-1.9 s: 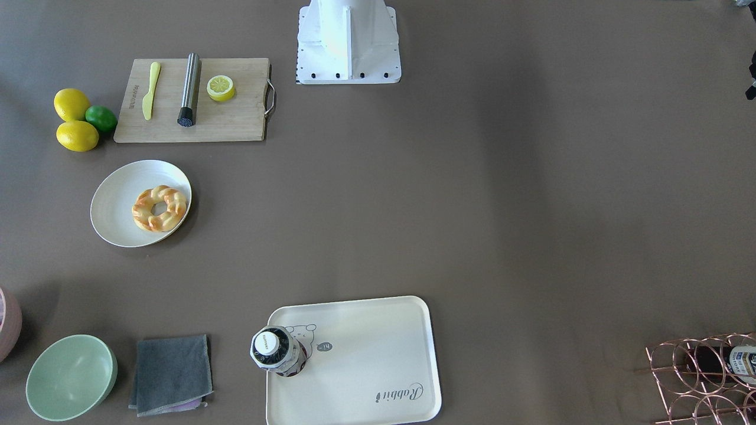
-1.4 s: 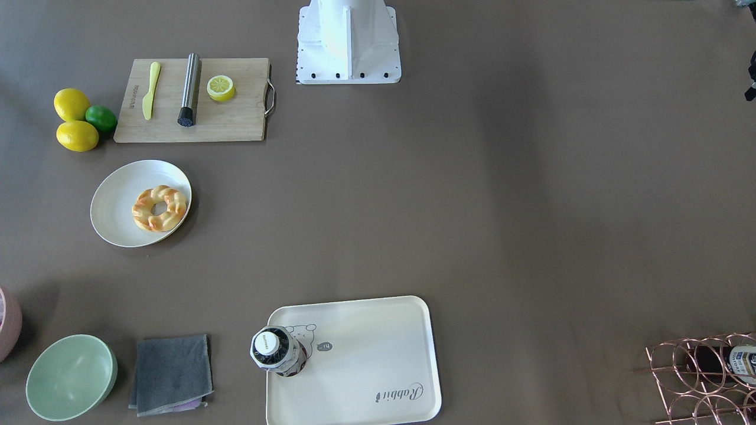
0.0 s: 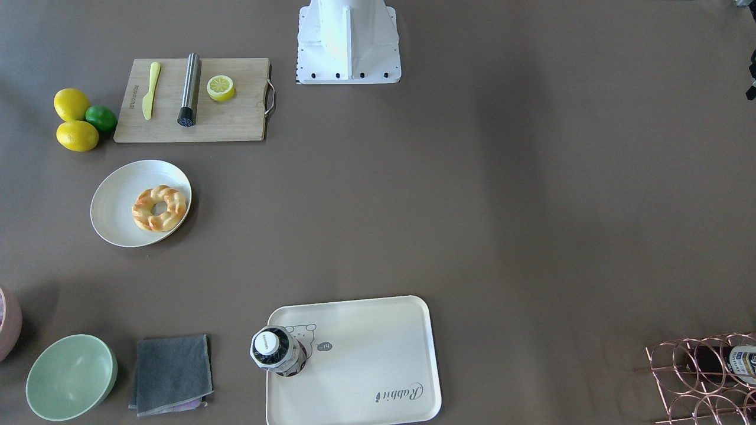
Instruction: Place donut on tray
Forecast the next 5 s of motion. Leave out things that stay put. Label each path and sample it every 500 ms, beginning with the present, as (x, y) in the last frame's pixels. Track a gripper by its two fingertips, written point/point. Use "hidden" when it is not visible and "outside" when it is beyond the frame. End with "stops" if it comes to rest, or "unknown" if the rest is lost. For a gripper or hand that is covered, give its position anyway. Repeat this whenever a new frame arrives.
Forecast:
white round plate: (141, 203) (141, 203) (141, 203) (141, 203) (141, 203) (141, 203) (141, 203) (141, 205) (154, 208) (181, 204) (249, 201)
golden twisted donut: (159, 209) (159, 209) (159, 209) (159, 209) (159, 209) (159, 209) (159, 209) (160, 210) (173, 210) (200, 208) (265, 207)
robot's left gripper: outside/(748, 100) outside/(748, 100) outside/(749, 101) outside/(750, 104) outside/(750, 106) outside/(751, 106) outside/(754, 108) outside/(755, 109) outside/(755, 109) outside/(739, 117) (663, 159)/(620, 151)
robot's right gripper: outside outside outside outside (7, 169)/outside (54, 201)/(20, 204) (100, 209)/(70, 211) (109, 209)/(88, 210) (105, 209)/(104, 209) (132, 203)/(131, 203) (199, 200)/(198, 200)

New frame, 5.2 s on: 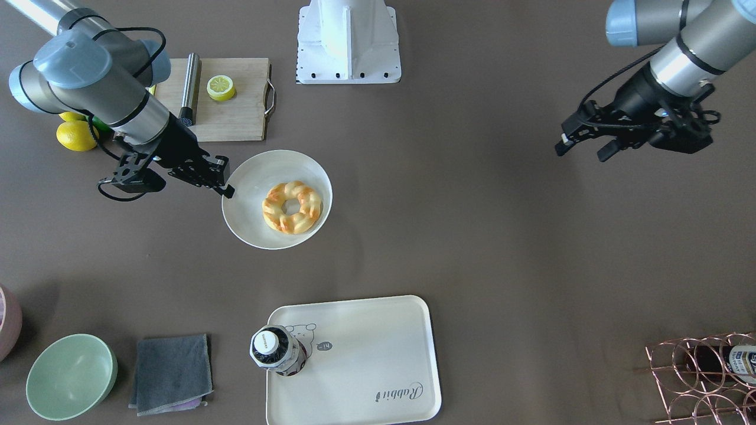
white round plate: (276, 199) (311, 187) (346, 174) (380, 162) (378, 160) (376, 158) (374, 157) (374, 157) (371, 162) (376, 216) (381, 279)
golden twisted donut: (292, 207) (325, 195) (358, 184) (391, 172) (389, 171) (387, 169) (385, 168) (384, 169) (380, 178) (383, 233) (388, 296)
robot's left gripper: (603, 160)/(563, 154) (471, 144)/(434, 146) (427, 135)/(393, 139) (422, 136)/(396, 139) (419, 137)/(400, 139) (423, 143)/(404, 145) (415, 145)/(412, 145) (412, 144)/(410, 144) (413, 145)/(411, 145) (419, 186)/(417, 186) (421, 256)/(419, 256)
robot's right gripper: (229, 195)/(228, 195) (293, 175)/(292, 175) (320, 155)/(318, 154) (331, 148)/(329, 148) (329, 148)/(328, 148) (327, 143)/(325, 143) (325, 143)/(324, 143) (334, 138)/(325, 137) (337, 134)/(296, 131) (290, 140)/(248, 135) (196, 164)/(150, 161)

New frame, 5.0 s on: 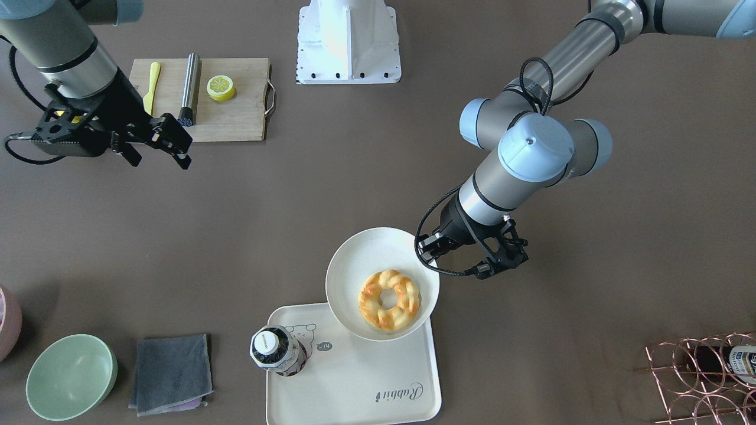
white round plate: (382, 283) (379, 310) (377, 336) (375, 356) stops
golden twisted donut: (389, 300) (387, 325) (386, 351) (385, 370) stops
robot's left gripper: (423, 259)/(421, 260) (436, 301)/(434, 302) (427, 326)/(425, 327) (413, 327)/(412, 328) (421, 326)/(402, 335) (481, 260)/(438, 269) (632, 184)/(578, 182) outside/(704, 134) outside/(747, 119) stops
robot's right gripper: (188, 165)/(142, 163) (81, 164)/(30, 166) (34, 155)/outside (25, 157)/outside (21, 156)/outside (11, 160)/outside outside outside outside outside outside

